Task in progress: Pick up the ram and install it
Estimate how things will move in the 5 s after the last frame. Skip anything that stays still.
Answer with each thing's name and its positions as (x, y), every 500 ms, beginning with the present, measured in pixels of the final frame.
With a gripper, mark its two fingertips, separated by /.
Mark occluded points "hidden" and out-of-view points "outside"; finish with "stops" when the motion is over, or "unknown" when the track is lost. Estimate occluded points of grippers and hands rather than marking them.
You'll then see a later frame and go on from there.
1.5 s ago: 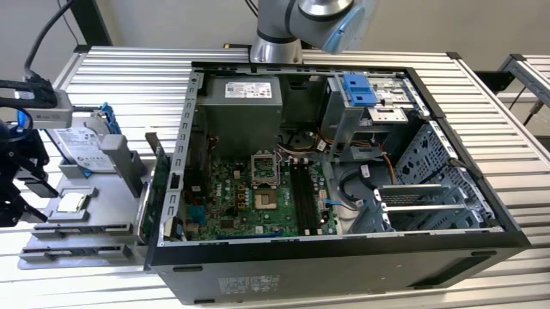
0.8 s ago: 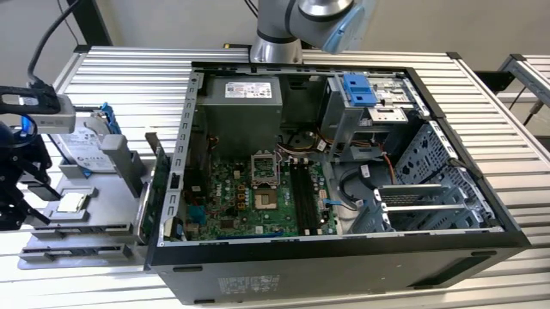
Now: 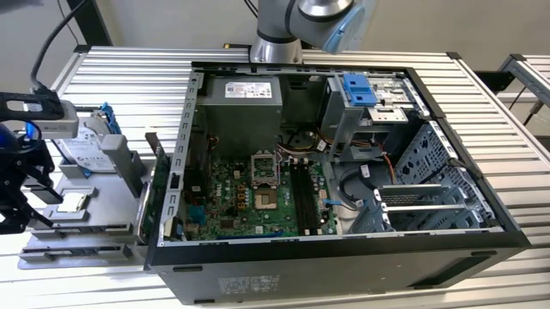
gripper: (54, 182)/(25, 243) (56, 184)/(27, 245) (57, 186)/(29, 247) (58, 187)/(31, 247) (59, 188)/(31, 248) (59, 188)/(31, 248) (59, 189)/(32, 249) (58, 190)/(31, 250) stops

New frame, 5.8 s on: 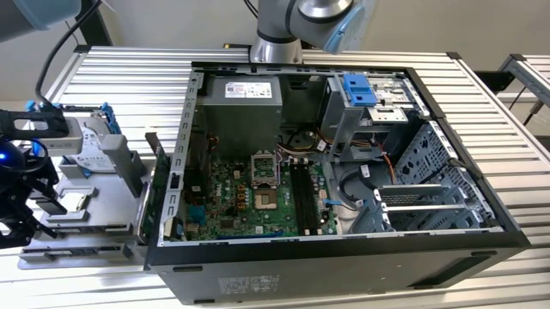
gripper: (58, 193)/(30, 255) (57, 194)/(29, 256) (56, 197)/(28, 259) (54, 203)/(25, 267) (54, 209)/(25, 274) (56, 212)/(29, 277) (60, 213)/(35, 276) (64, 213)/(41, 274) (66, 215)/(43, 275) (68, 219)/(46, 279) (70, 221)/(48, 280)

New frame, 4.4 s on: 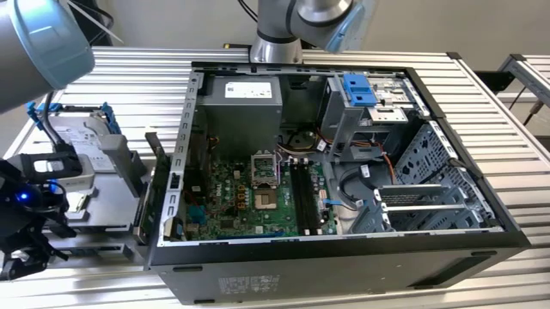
gripper: (68, 219)/(45, 279) (70, 221)/(48, 280) (70, 221)/(48, 280) (70, 221)/(48, 280) (65, 249)/(63, 254) (64, 252)/(64, 252) (64, 252)/(64, 252) (64, 252)/(64, 252) (64, 252)/(64, 252) (63, 250)/(63, 250) (61, 249)/(61, 249)

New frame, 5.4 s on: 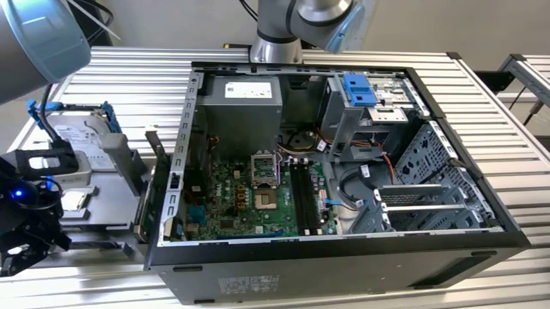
RAM stick: (68, 245) (65, 244) (62, 242) (60, 241) (58, 239) (57, 239) (56, 238) (55, 237) (54, 236) stops
gripper: (59, 248)/(59, 248) (56, 246)/(56, 246) (53, 244)/(53, 244) (51, 242)/(51, 242) (50, 241)/(50, 241) (50, 241)/(50, 241) (49, 240)/(49, 240) (47, 239)/(47, 239) (46, 238)/(46, 238) stops

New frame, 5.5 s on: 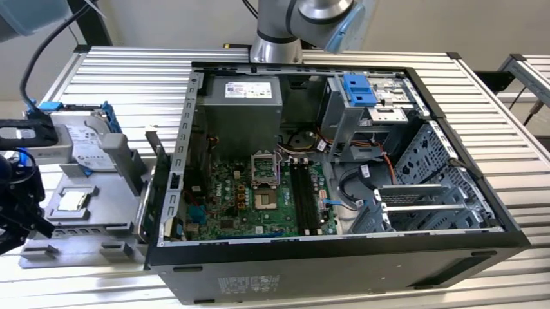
RAM stick: (50, 233) (48, 231) (47, 230) (45, 228) (43, 227) (41, 225) (39, 223) (37, 221) (35, 220) (33, 218) (32, 217)
gripper: (41, 234)/(41, 234) (38, 233)/(38, 233) (36, 231)/(36, 231) (33, 229)/(33, 229) (31, 228)/(31, 228) (29, 226)/(29, 226) (27, 224)/(27, 224) (25, 223)/(25, 223) (22, 221)/(22, 221) (21, 220)/(21, 220) (19, 219)/(19, 219)

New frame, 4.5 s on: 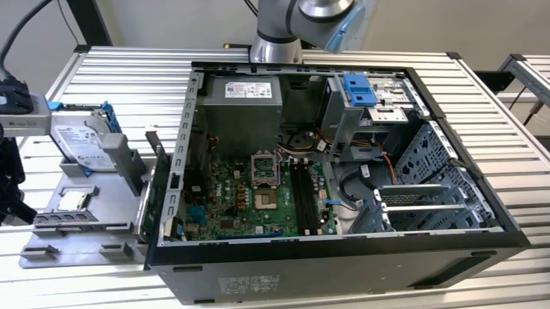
RAM stick: (33, 218) (32, 217) (29, 215) (26, 213) (23, 210) (20, 208) (17, 205) (14, 203) (11, 201) (9, 199) (6, 197)
gripper: (21, 220)/(21, 220) (19, 219)/(19, 219) (16, 217)/(16, 217) (13, 215)/(13, 215) (10, 212)/(10, 212) (5, 209)/(5, 209) (2, 206)/(2, 206) outside outside outside outside

